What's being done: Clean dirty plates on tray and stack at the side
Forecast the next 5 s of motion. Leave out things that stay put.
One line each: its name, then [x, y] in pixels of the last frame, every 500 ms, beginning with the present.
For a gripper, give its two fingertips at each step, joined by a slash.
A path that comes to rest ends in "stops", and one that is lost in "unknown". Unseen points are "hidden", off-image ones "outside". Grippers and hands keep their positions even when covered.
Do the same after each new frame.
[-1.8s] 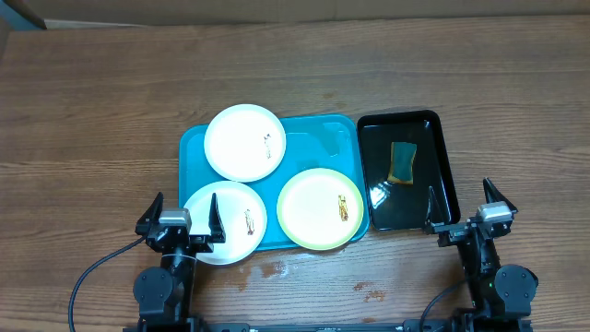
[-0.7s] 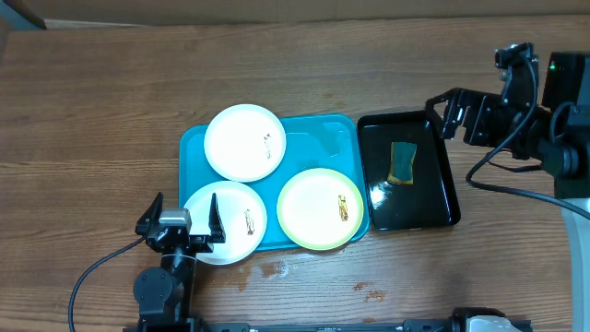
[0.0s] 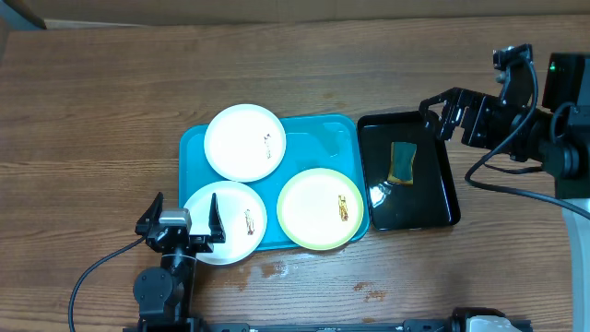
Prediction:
robot's left gripper: [163, 194]/[212, 194] [163, 194]/[212, 194] [163, 194]/[212, 194] [163, 194]/[212, 194] [163, 194]/[212, 194] [162, 194]/[212, 194] [158, 186]/[212, 191] [174, 149]/[225, 158] [243, 173]/[264, 169] [264, 188]/[287, 189] [271, 197]/[284, 197]
robot's right gripper: [419, 113]/[462, 119] [408, 128]/[442, 136] [389, 145]/[419, 150] [397, 155]/[416, 158] [394, 158]/[419, 162] stops

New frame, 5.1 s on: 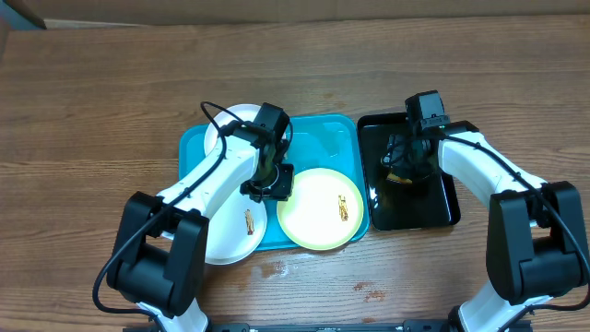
yellow-green plate: [320, 208] [324, 209] [324, 209] [318, 204] [313, 199] [310, 193] stops
robot's left gripper: [272, 197]/[285, 197] [278, 201]/[285, 202] [280, 202]/[287, 202] [279, 202]/[287, 203] [277, 205]/[277, 205] [263, 197]/[272, 196] [259, 199]/[278, 197] [260, 198]/[280, 196] [259, 198]/[282, 195] [266, 197]/[290, 195] [267, 197]/[290, 195]
robot's right gripper: [391, 158]/[420, 163] [391, 159]/[420, 163] [391, 158]/[420, 163] [391, 158]/[420, 163] [390, 158]/[421, 163] [388, 159]/[420, 164] [393, 173]/[421, 178] [405, 176]/[409, 177] [391, 153]/[419, 157] stops

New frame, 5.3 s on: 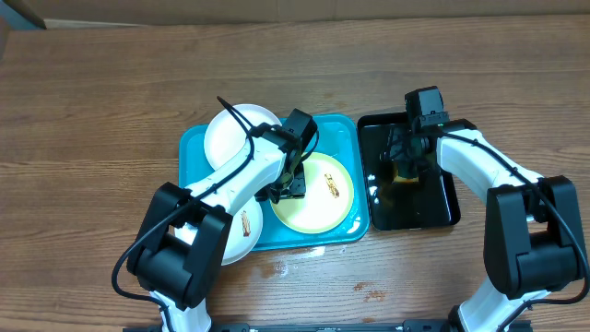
green and yellow sponge: [405, 163] [405, 163] [405, 163] [405, 163] [405, 167] [409, 164] [410, 161] [402, 168] [398, 167] [378, 175] [358, 182]
robot's left gripper: [268, 196]/[291, 194] [267, 198]/[290, 196] [267, 198]/[290, 196] [267, 198]/[290, 196] [267, 198]/[290, 196] [267, 198]/[290, 196] [266, 198]/[290, 196] [276, 198]/[281, 197] [278, 197]/[278, 197] stops
robot's right gripper: [392, 150]/[417, 153] [392, 149]/[416, 152] [401, 152]/[408, 153] [394, 148]/[419, 151] [400, 166]/[414, 168] [416, 162]/[416, 162] [416, 165]/[416, 165] [404, 170]/[404, 170] [392, 169]/[393, 169] [350, 184]/[351, 184] [340, 198]/[341, 197]

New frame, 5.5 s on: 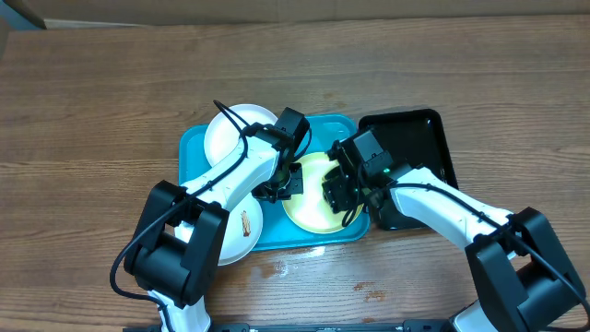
green and yellow sponge: [337, 190] [335, 192] [332, 193] [330, 195] [331, 196] [332, 196] [348, 177] [346, 178] [344, 185] [340, 188] [335, 183]
robot's right gripper: [328, 199]/[353, 186] [327, 201]/[347, 188] [327, 195]/[351, 180] [328, 189]/[347, 177] [339, 183]/[339, 183] [337, 190]/[337, 190] [353, 166]/[353, 166] [346, 171]/[346, 171] [343, 182]/[343, 182] [335, 191]/[335, 191] [329, 173]/[330, 173]

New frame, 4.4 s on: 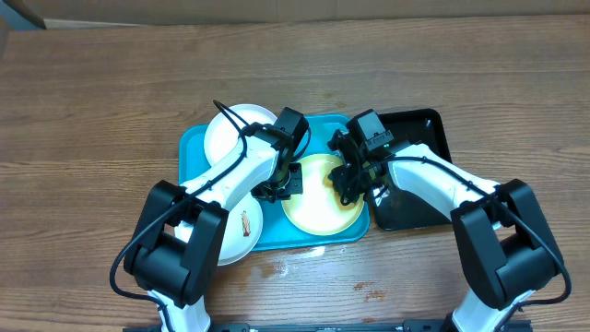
green and yellow sponge: [341, 189] [336, 185] [334, 177] [334, 190] [335, 185] [330, 173] [327, 203] [333, 207] [349, 185] [346, 128] [387, 153]
robot's right gripper: [338, 189]/[338, 189] [330, 183]/[330, 183] [327, 176]/[327, 176] [327, 198]/[327, 198] [331, 181]/[331, 181] [326, 168]/[326, 168] [324, 207]/[324, 207] [329, 205]/[329, 205] [347, 181]/[347, 181] [344, 126]/[344, 126] [401, 142]/[401, 142]

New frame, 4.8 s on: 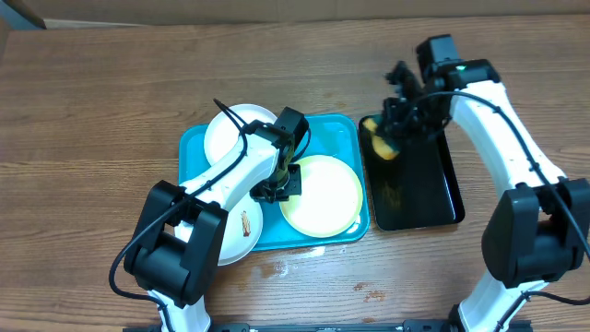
yellow-green plate: [321, 196] [323, 181] [316, 175] [316, 157] [327, 123] [371, 97] [390, 80] [398, 81] [399, 59] [405, 68] [408, 75]
green and yellow sponge: [381, 138] [397, 175] [389, 193] [390, 197] [410, 184] [415, 182] [417, 184] stops
robot's left gripper: [278, 198]/[279, 198] [281, 180]/[281, 180] [273, 176]/[273, 176] [277, 153]/[277, 153] [283, 122]/[283, 122] [328, 95]/[328, 95] [346, 73]/[346, 73] [358, 64]/[358, 64] [364, 50]/[364, 50] [367, 56]/[367, 56] [381, 58]/[381, 58]
robot's right gripper: [382, 135]/[382, 135] [398, 170]/[398, 170] [390, 192]/[390, 192] [386, 195]/[386, 195] [413, 176]/[413, 176] [415, 178]/[419, 179] [426, 173]/[442, 179] [414, 165]/[453, 180] [407, 157]/[442, 172] [473, 144]/[473, 144] [471, 175]/[471, 175]

